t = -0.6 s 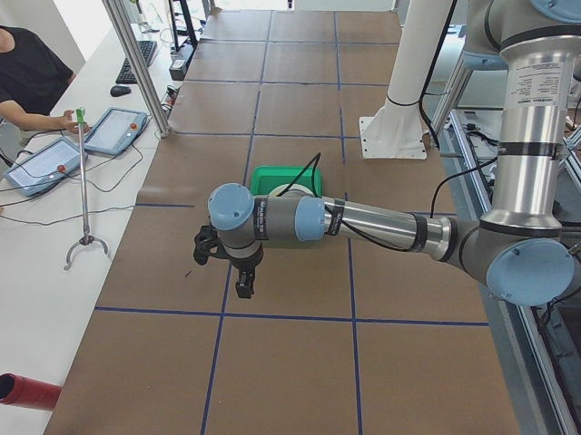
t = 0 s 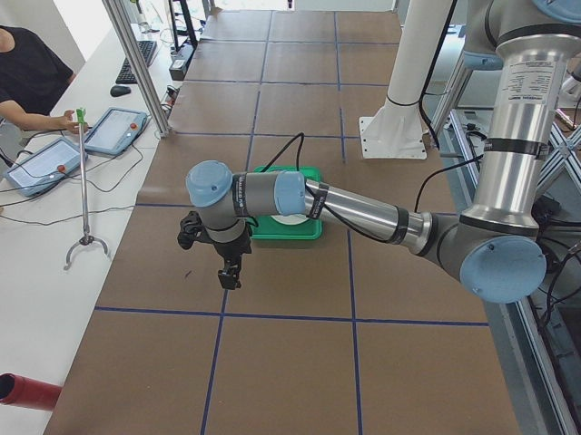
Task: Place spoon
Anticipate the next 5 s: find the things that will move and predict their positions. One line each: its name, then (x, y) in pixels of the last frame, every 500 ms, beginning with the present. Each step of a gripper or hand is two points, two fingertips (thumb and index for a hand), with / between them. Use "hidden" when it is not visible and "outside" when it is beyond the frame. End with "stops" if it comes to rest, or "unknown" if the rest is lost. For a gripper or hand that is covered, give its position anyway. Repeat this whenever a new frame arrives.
yellow plastic spoon: hidden hidden (293, 202) (293, 202) (293, 202) (293, 202) (293, 202) (293, 202) (293, 200) (294, 193) (295, 185)
black robot gripper: (229, 289)/(234, 285) (224, 274)/(230, 271) (226, 251)/(233, 249) (246, 209)/(252, 208) (260, 192)/(266, 193) (269, 194)/(275, 195) (276, 198)/(282, 199) (282, 203)/(288, 204) (287, 204)/(293, 204) (290, 196)/(295, 195) (292, 188)/(296, 186)

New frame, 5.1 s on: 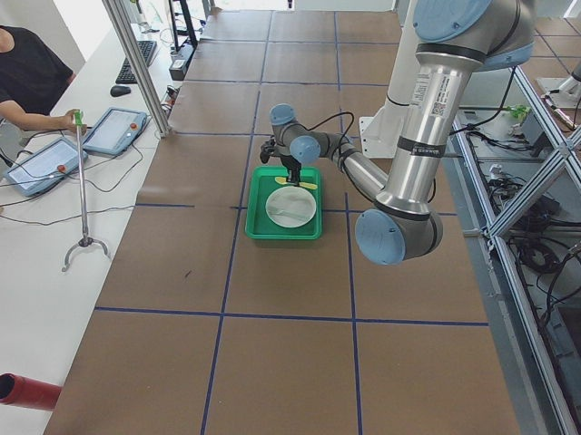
black robot gripper: (293, 186)/(297, 183) (291, 184)/(294, 180) (289, 182)/(291, 177) (280, 175)/(282, 171) (268, 167)/(270, 164) (259, 188)/(261, 185) (252, 247)/(254, 243) (246, 299)/(248, 295) (244, 306)/(247, 302) (245, 311)/(248, 306) (246, 315)/(249, 311)
human hand: (75, 111)/(86, 128) (75, 111)/(87, 128) (75, 112)/(87, 129) (75, 116)/(87, 129) (74, 121)/(86, 129) (73, 123)/(85, 129) (72, 122)/(83, 128) (71, 120)/(81, 127) (64, 110)/(77, 122) (69, 110)/(81, 121) (74, 110)/(85, 119)

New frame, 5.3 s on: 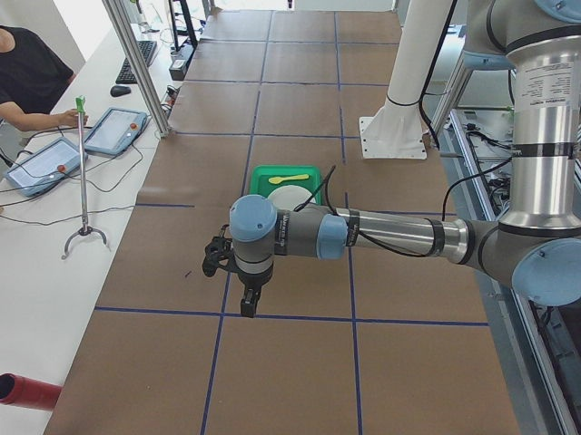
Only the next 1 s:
black robot gripper: (247, 317)/(250, 314) (252, 322)/(255, 318) (258, 327)/(261, 323)

